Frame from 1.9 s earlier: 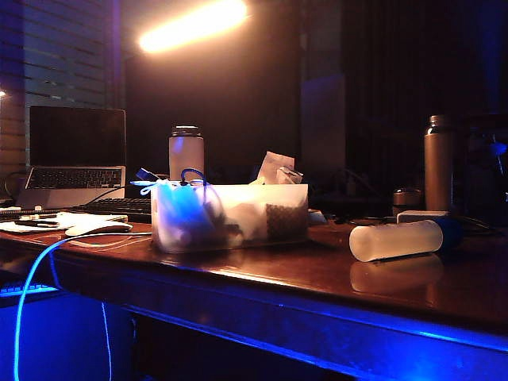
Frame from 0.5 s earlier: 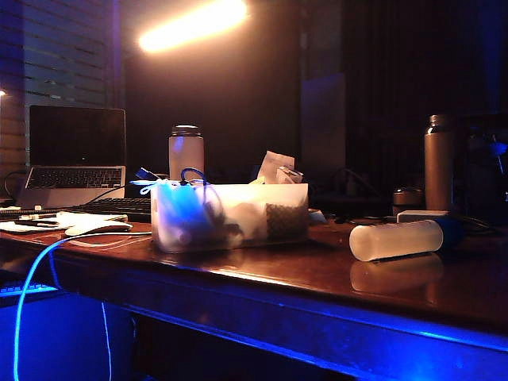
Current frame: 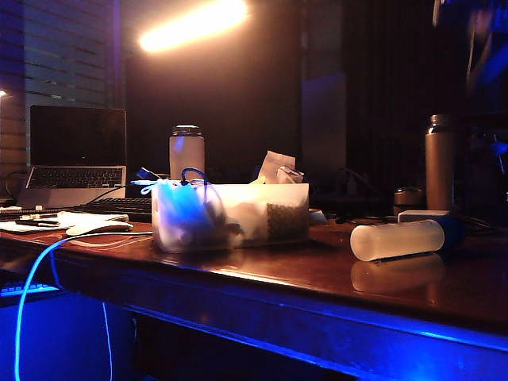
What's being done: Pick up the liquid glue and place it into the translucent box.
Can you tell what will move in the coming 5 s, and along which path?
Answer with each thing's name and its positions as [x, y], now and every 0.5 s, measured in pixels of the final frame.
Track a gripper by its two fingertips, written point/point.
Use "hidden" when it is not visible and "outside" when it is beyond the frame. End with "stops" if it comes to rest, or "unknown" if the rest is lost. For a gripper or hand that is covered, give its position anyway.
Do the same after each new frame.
liquid glue bottle with blue cap: [406, 240] [406, 240] [406, 240] [406, 239] [394, 236] [389, 234] [387, 231] [388, 221] [345, 165] [300, 126] [256, 137]
robot's right gripper: [477, 88]/[478, 88] [492, 174]/[493, 174] [454, 194]/[452, 171] [467, 235]/[452, 212] [449, 252]/[436, 228] [426, 250]/[417, 226] [415, 246]/[412, 234] [415, 233]/[414, 223] [382, 163]/[383, 152] [321, 133]/[323, 120] [276, 150]/[278, 138]

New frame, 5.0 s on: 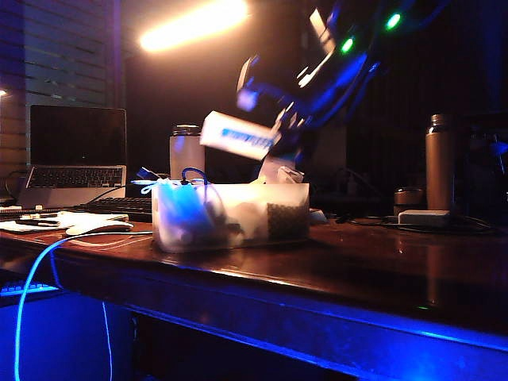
liquid glue bottle with blue cap: [251, 141] [235, 172] [234, 187] stops
robot's right gripper: [271, 156]/[274, 143] [256, 185]/[257, 170] [260, 156]/[262, 149] [336, 32]/[336, 32] outside outside [467, 95]/[468, 95] [496, 173]/[497, 173] outside outside outside

